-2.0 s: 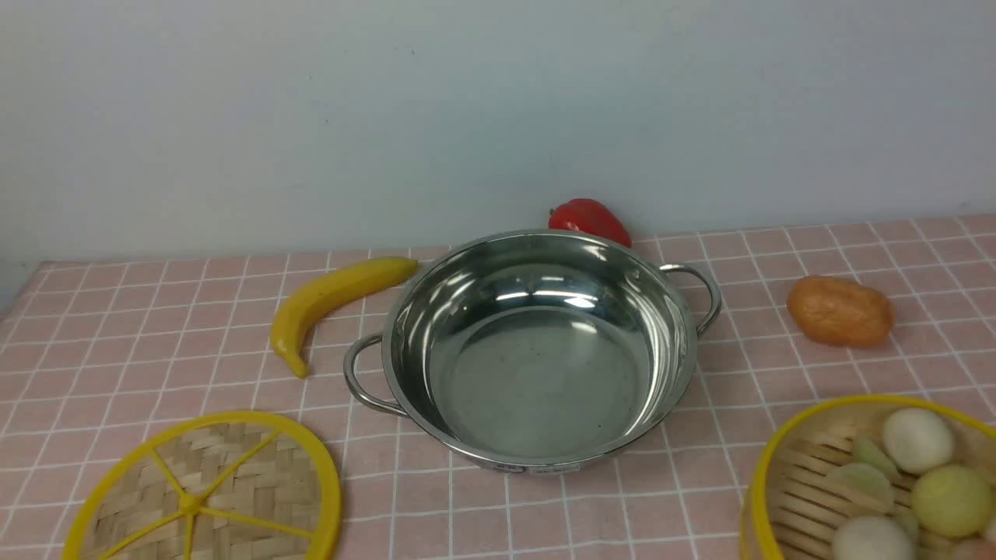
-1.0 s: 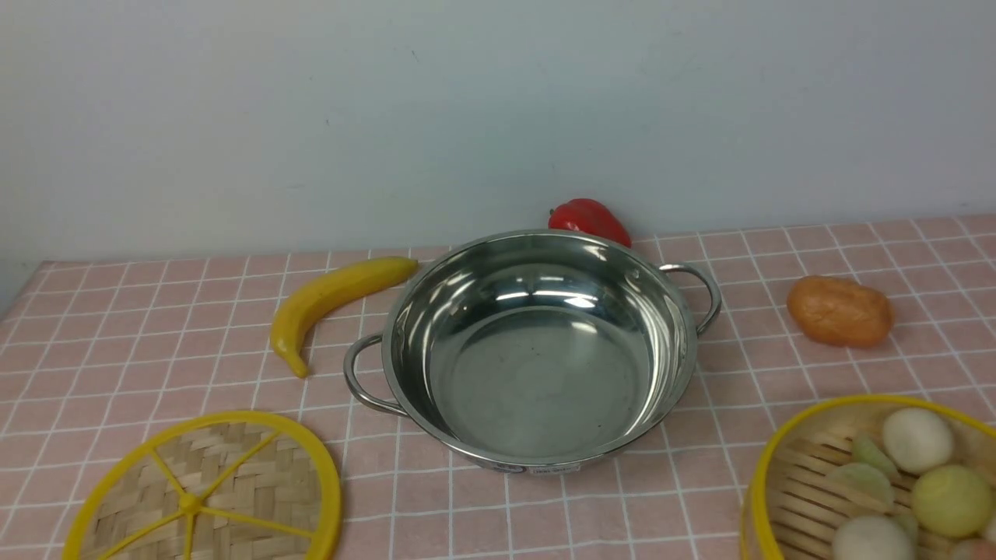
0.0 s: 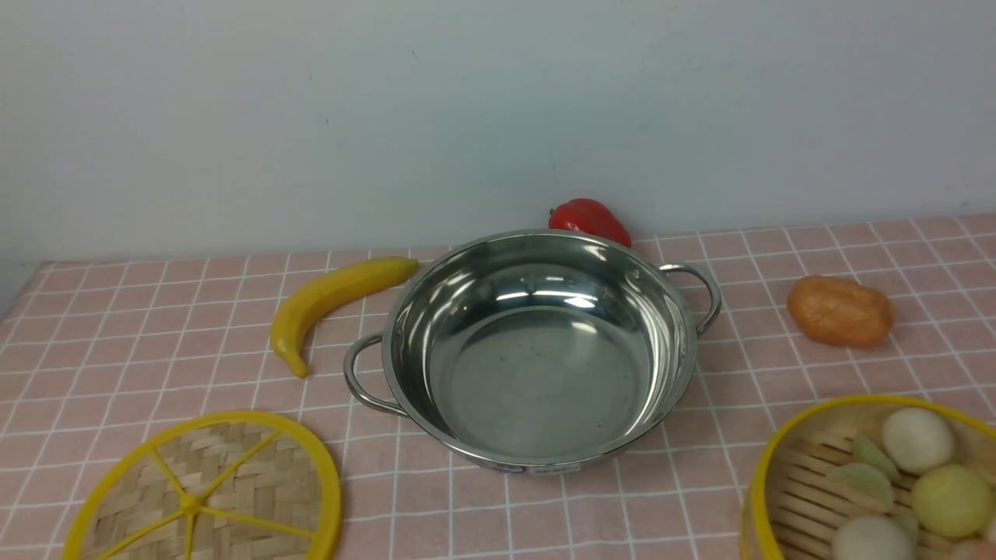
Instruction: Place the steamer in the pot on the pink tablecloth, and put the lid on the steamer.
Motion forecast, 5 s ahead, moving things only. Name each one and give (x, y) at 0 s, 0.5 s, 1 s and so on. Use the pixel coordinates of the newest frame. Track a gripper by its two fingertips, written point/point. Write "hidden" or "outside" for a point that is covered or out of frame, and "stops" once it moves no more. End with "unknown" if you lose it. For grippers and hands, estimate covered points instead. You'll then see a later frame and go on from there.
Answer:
bamboo steamer with dumplings: (890, 502) (890, 502) (847, 474) (738, 403) (629, 332) (563, 297) (563, 315) (559, 329) (559, 335) stops
steel two-handled pot: (537, 348) (537, 348) (537, 348) (537, 348) (537, 348) (540, 346) (548, 340) (553, 338) stops
robot's right gripper: outside outside outside outside (761, 438)/(763, 427) (550, 394)/(549, 384) (565, 405)/(566, 396) (558, 415)/(558, 407) (542, 435)/(553, 390) (524, 295)/(533, 285) (460, 233)/(461, 232)

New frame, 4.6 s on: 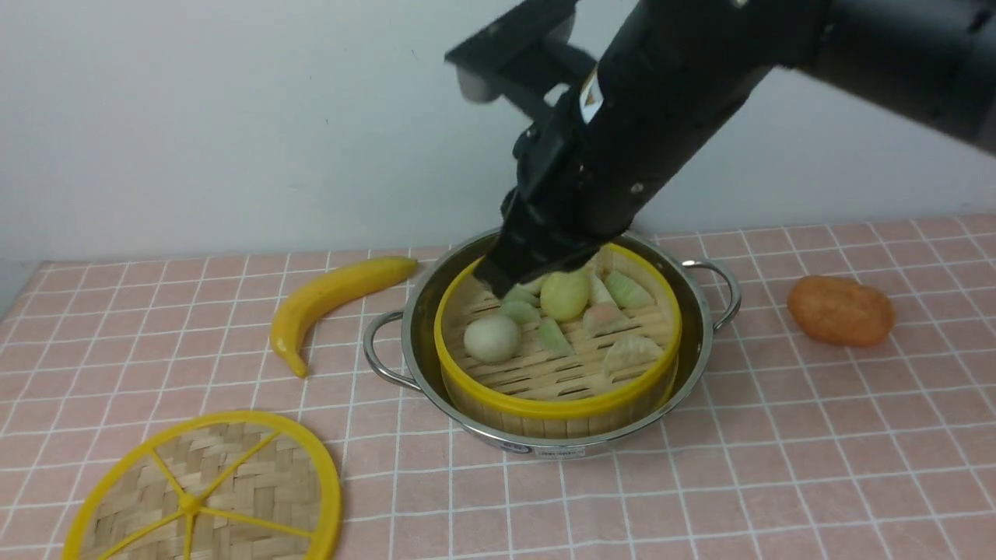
robot's left gripper: outside outside outside outside outside outside outside outside/(38, 548) outside outside/(26, 535) (146, 482)/(179, 484)
robot's right gripper: (520, 265)/(520, 264) (470, 236)/(472, 235) (710, 322)/(716, 316) outside outside outside stops

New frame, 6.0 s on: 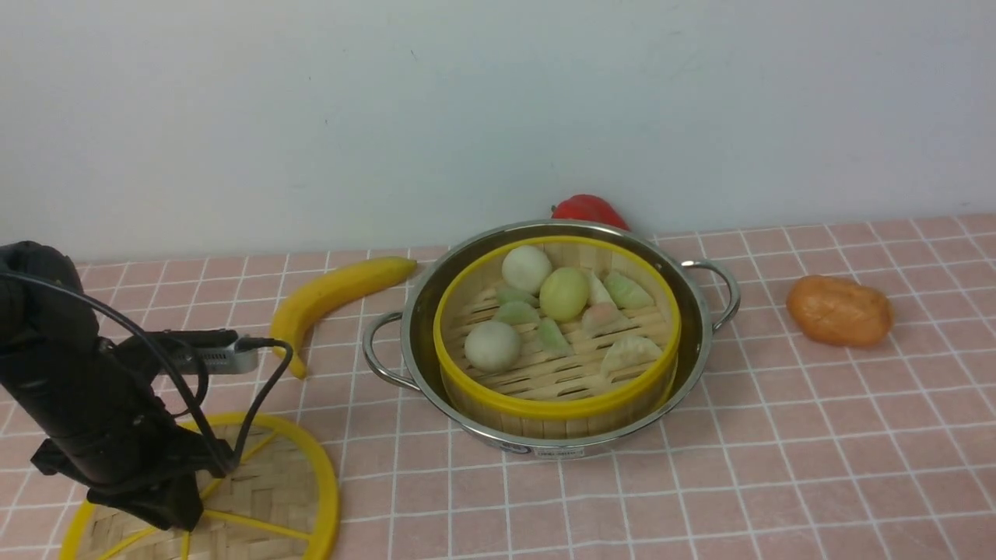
yellow-rimmed woven lid: (199, 509) (202, 406) (282, 298) (417, 246) (519, 265) (544, 288) (551, 296) (556, 300) (560, 308) stops
robot's left gripper: (172, 518)/(188, 519) (147, 389)/(163, 394) (234, 274)/(249, 285) (403, 176)/(406, 194) (496, 240)/(489, 256) (527, 248)/(518, 261) (539, 252)/(531, 266) (549, 242)/(539, 265) (530, 157)/(527, 223) (536, 208)/(545, 267) (504, 214)/(518, 270)

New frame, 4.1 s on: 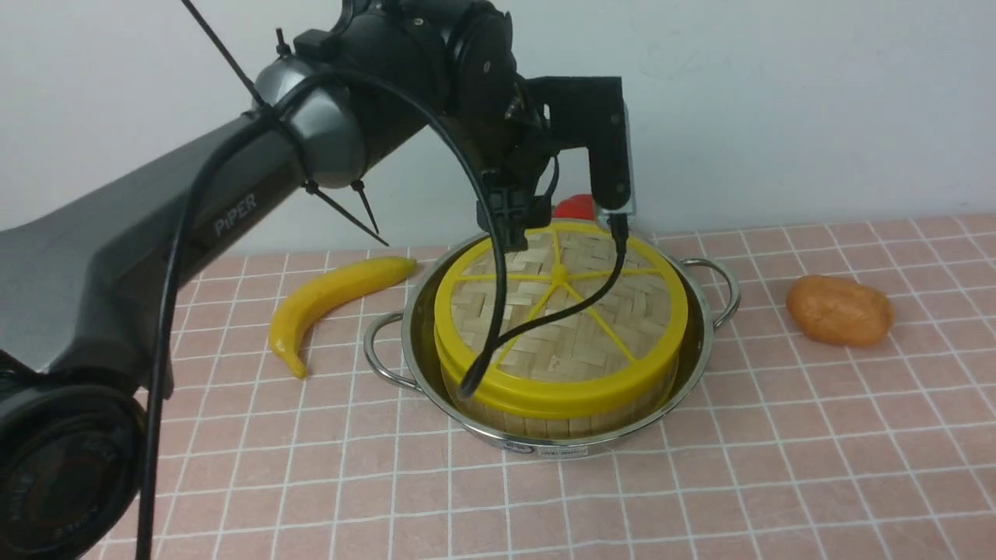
yellow-rimmed woven lid: (560, 310) (560, 311) (560, 312) (560, 313) (560, 313) (560, 313) (560, 313) (560, 313) (550, 314) (536, 310) (547, 312)
robot's left gripper: (531, 154)/(534, 219) (536, 210)/(546, 268) (489, 212)/(504, 269) (501, 168)/(523, 217) (537, 208)/(552, 243) (553, 219)/(575, 262) (551, 255)/(571, 296) (560, 265)/(566, 279) (544, 268)/(550, 282) (533, 259)/(541, 273) (546, 262)/(553, 275)

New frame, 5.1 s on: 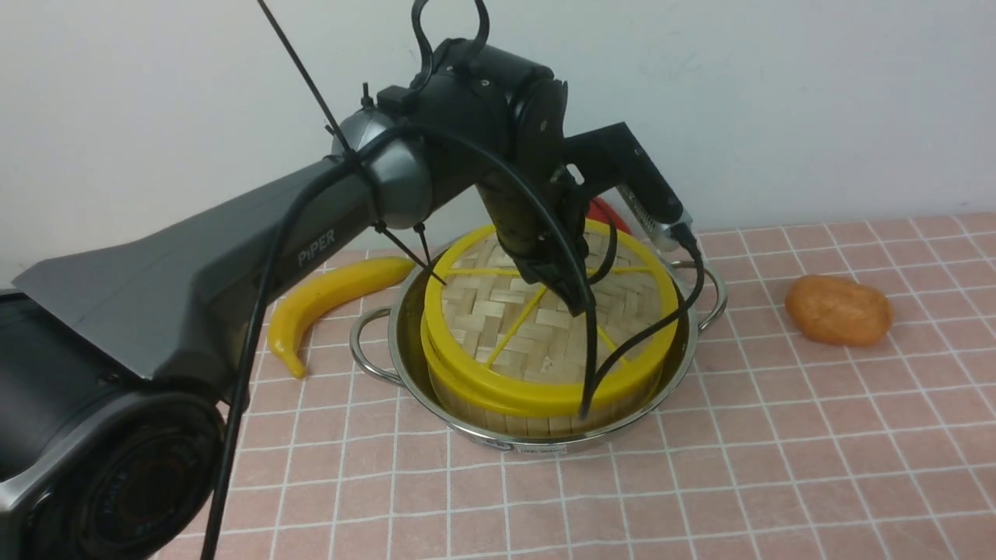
bamboo steamer with dumplings: (543, 336) (543, 336) (543, 336) (543, 336) (542, 336) (539, 335) (526, 332) stops
yellow-rimmed woven lid: (551, 313) (545, 311) (543, 316) (546, 311) (544, 313) (539, 314) (526, 310) stops
robot's left gripper: (550, 263)/(557, 276) (542, 261)/(550, 274) (538, 267)/(547, 279) (541, 261)/(551, 274) (534, 262)/(550, 283) (510, 270)/(529, 290) (493, 260)/(512, 281) (486, 182)/(505, 199) outside (341, 3)/(344, 5) (89, 338)/(99, 340)

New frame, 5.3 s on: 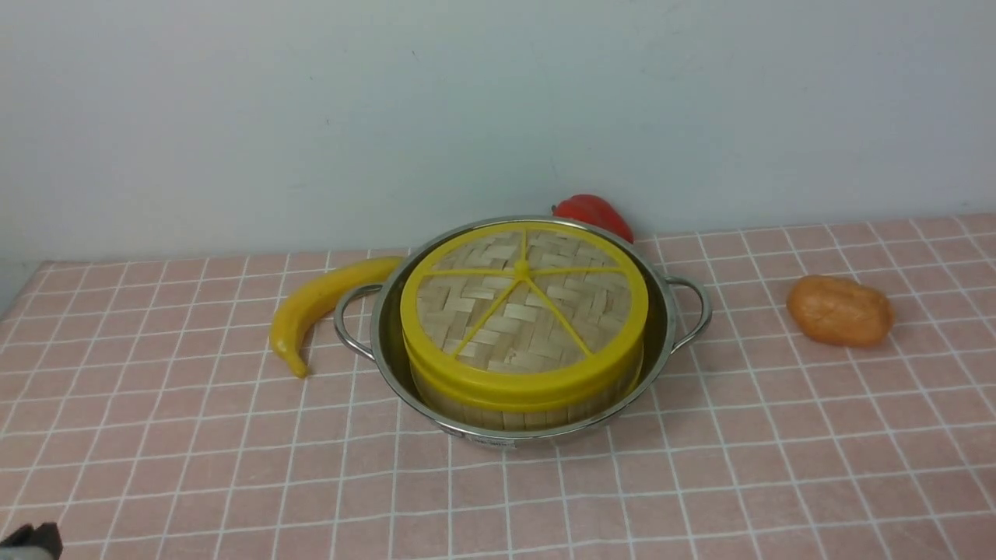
robot's left gripper: (47, 529)/(61, 528) outside outside outside outside outside stops

